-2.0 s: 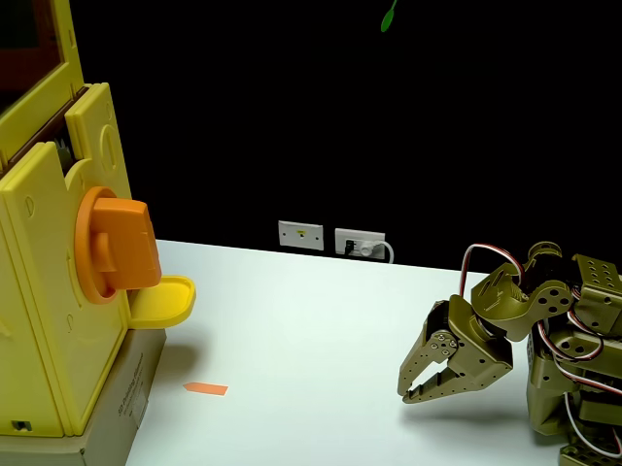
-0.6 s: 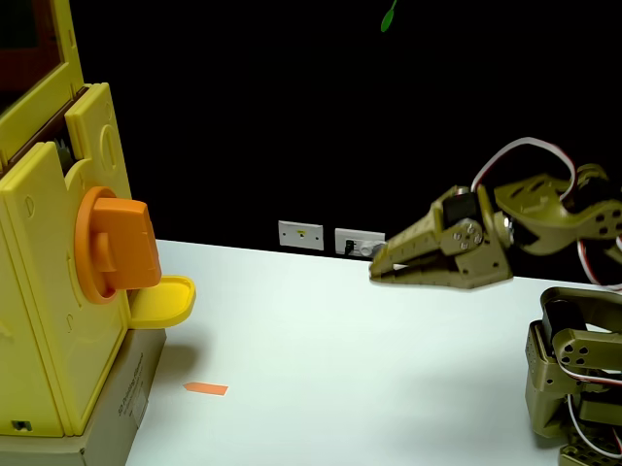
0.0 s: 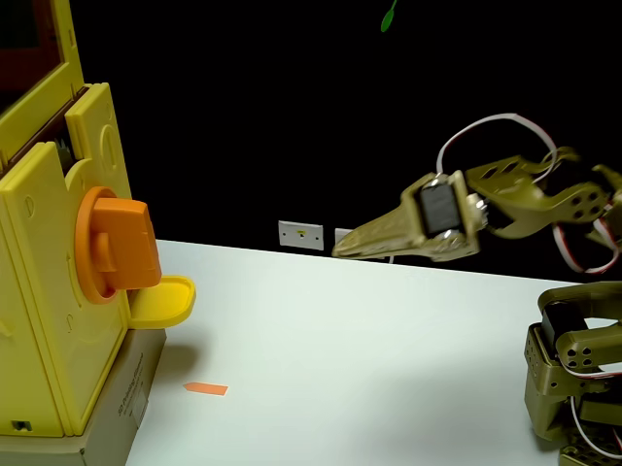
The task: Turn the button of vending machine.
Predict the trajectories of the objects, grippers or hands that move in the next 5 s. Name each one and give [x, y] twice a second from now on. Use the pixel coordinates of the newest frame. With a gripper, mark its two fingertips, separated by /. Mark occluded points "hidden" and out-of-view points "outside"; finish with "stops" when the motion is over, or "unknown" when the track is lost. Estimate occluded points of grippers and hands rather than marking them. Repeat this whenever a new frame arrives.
gripper: [333, 255]/[333, 255] [294, 254]/[294, 254] [264, 225]/[259, 235] [242, 235]/[224, 259] [212, 225]/[189, 249] [181, 215]/[158, 237] [156, 220]/[137, 240] [141, 227]/[127, 246] [139, 233]/[131, 244] [139, 234]/[135, 241] [138, 238]/[135, 240]

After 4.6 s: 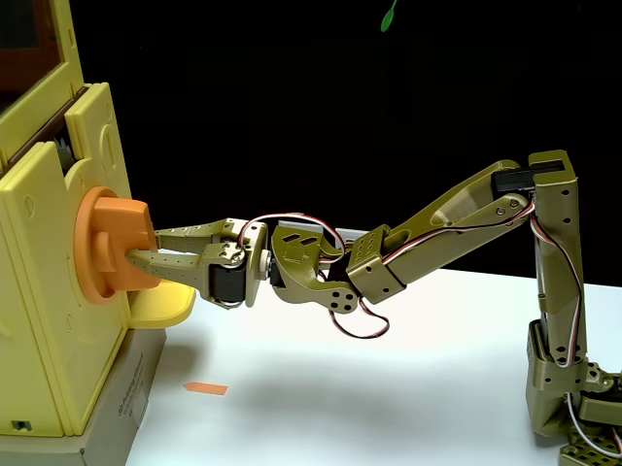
gripper: [139, 234]/[135, 240] [138, 240]/[134, 241] [134, 249]/[133, 241] [133, 260]/[135, 247] [134, 258]/[138, 251] [133, 262]/[138, 257] [147, 286]/[155, 272] [212, 306]/[209, 270] [236, 239]/[212, 218] [191, 211]/[160, 228] [164, 214]/[138, 240]

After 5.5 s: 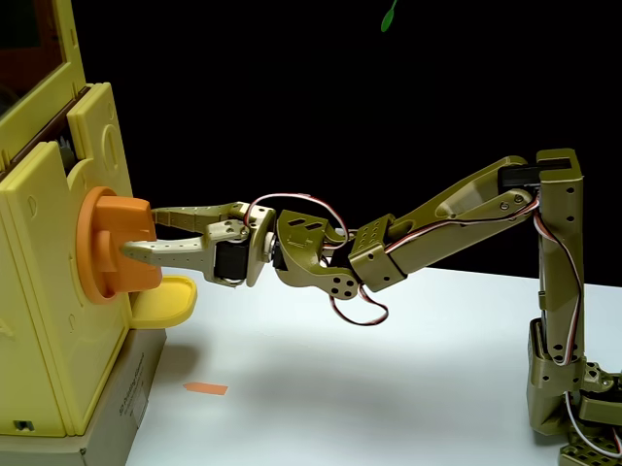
clear capsule ball: hidden hidden hidden hidden hidden hidden [163, 282] [141, 282] [158, 286] [151, 285] [150, 285]
gripper: [149, 209]/[127, 230] [143, 222]/[132, 234] [140, 231]/[136, 236] [140, 236]/[136, 238] [142, 234]/[142, 224] [142, 245]/[146, 235] [142, 245]/[146, 239] [142, 247]/[147, 241] [167, 257]/[177, 241] [287, 253]/[287, 252] [355, 318]/[355, 317]

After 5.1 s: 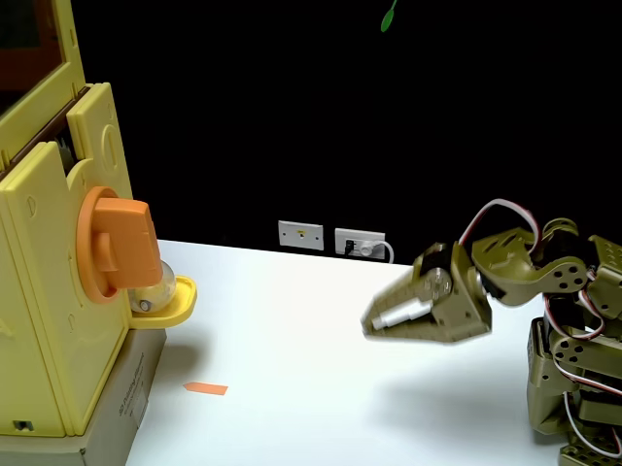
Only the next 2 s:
gripper: [363, 328]/[362, 328] [396, 386]/[396, 386] [402, 394]/[402, 394] [403, 398]/[403, 398] unknown

